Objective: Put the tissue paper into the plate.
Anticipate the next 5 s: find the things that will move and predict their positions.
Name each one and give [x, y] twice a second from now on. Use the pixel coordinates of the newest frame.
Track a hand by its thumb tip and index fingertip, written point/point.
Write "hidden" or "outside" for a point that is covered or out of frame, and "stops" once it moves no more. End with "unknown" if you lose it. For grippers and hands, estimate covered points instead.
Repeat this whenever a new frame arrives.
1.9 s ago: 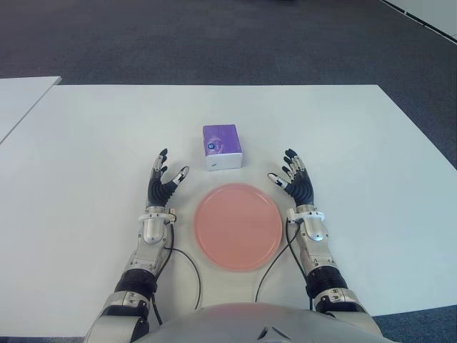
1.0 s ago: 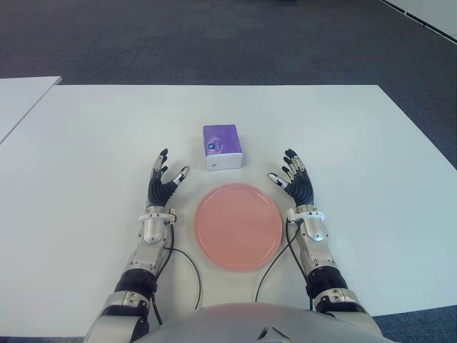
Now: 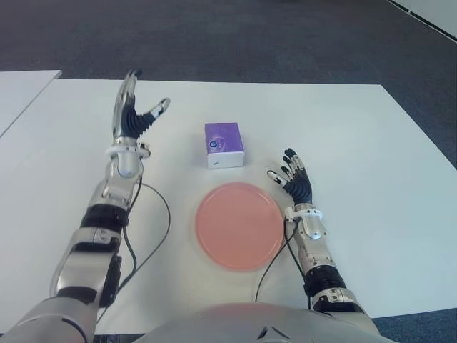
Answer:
purple tissue pack: [223, 147] [223, 147] [223, 147] [223, 147] [224, 147] [228, 150] [230, 155] [230, 159] [215, 159] [196, 158] [177, 156]
left robot hand: [169, 100]/[136, 71] [202, 93]/[177, 54] [213, 106]/[195, 73] [226, 126]/[213, 96] [233, 140]/[223, 113] [243, 149]/[235, 123] [247, 157]/[242, 130] [246, 165]/[243, 138] [230, 167]/[230, 139] [211, 167]/[212, 138] [191, 166]/[195, 136]
right robot hand: [268, 172]/[288, 149] [267, 170]/[287, 149] [267, 168]/[288, 149] [266, 167]/[287, 148] [266, 166]/[287, 148] [264, 165]/[286, 146] [263, 164]/[285, 146] [263, 164]/[284, 146] [262, 166]/[283, 147] [261, 168]/[282, 148] [261, 170]/[281, 149]

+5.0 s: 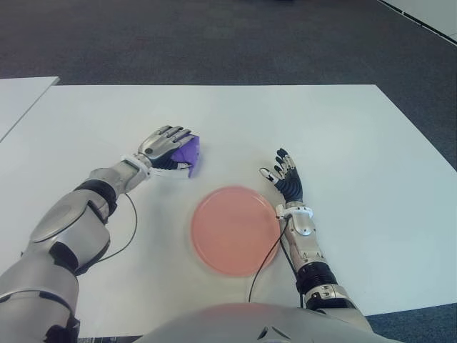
purple tissue pack: [177, 156] [157, 157] [138, 159] [136, 166] stops
left robot hand: [191, 166]/[195, 136] [176, 167]/[182, 141] [161, 168]/[170, 145] [159, 177]/[170, 154] [162, 178]/[172, 155] [164, 178]/[174, 156] [167, 170]/[176, 147] [173, 125]/[176, 89] [168, 122]/[179, 83] [152, 101]/[161, 64] [145, 133]/[149, 103]

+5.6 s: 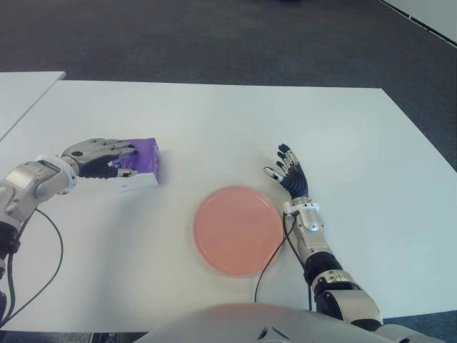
left robot hand: [137, 172]/[136, 149] [136, 173]/[135, 150] [136, 173]/[135, 150] [139, 172]/[138, 150] [146, 168]/[146, 146] [152, 163]/[153, 137] [151, 162]/[153, 134] [151, 160]/[153, 131] [151, 167]/[153, 139] [151, 176]/[153, 150] [155, 180]/[157, 154]

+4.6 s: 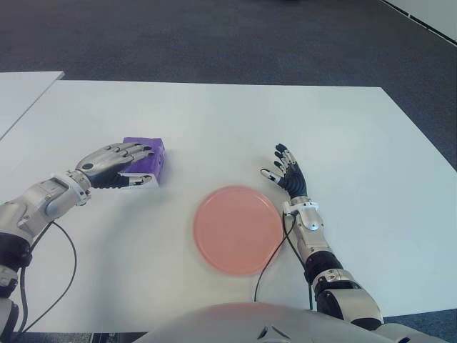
purple tissue pack: [140, 163] [144, 162] [148, 162] [151, 161] [152, 160] [152, 160] [153, 159] stops
left robot hand: [151, 178]/[153, 152] [155, 181]/[158, 154] [159, 183]/[163, 156] [164, 186]/[168, 159] [164, 187]/[170, 161] [164, 187]/[171, 163] [164, 187]/[173, 162] [166, 181]/[171, 151] [167, 176]/[170, 141] [171, 171]/[169, 133] [181, 167]/[169, 139]

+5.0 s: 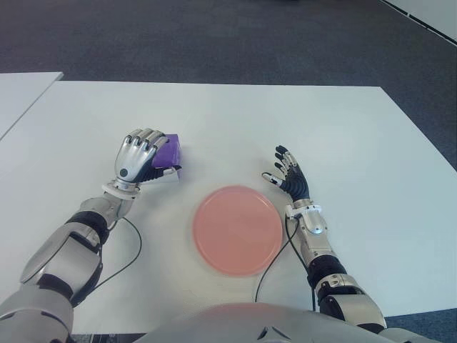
left robot hand: [181, 167]/[169, 139] [178, 169]/[171, 141] [177, 169]/[172, 128] [180, 168]/[176, 125] [175, 168]/[172, 126] [171, 163]/[167, 123] [167, 161]/[163, 122] [166, 164]/[163, 125] [167, 167]/[165, 128] [169, 169]/[167, 131] [173, 172]/[170, 134]

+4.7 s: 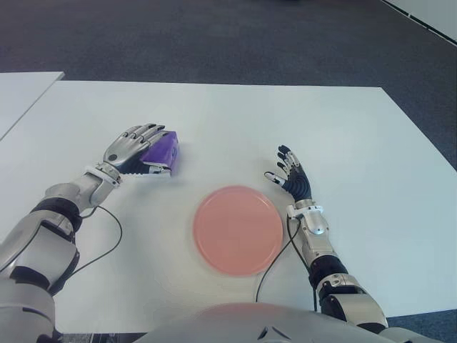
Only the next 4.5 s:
left robot hand: [171, 171]/[169, 133] [175, 172]/[171, 135] [178, 172]/[174, 135] [180, 171]/[178, 134] [182, 172]/[179, 136] [183, 172]/[179, 137] [183, 173]/[180, 138] [178, 170]/[174, 134] [174, 168]/[170, 130] [169, 168]/[166, 130]

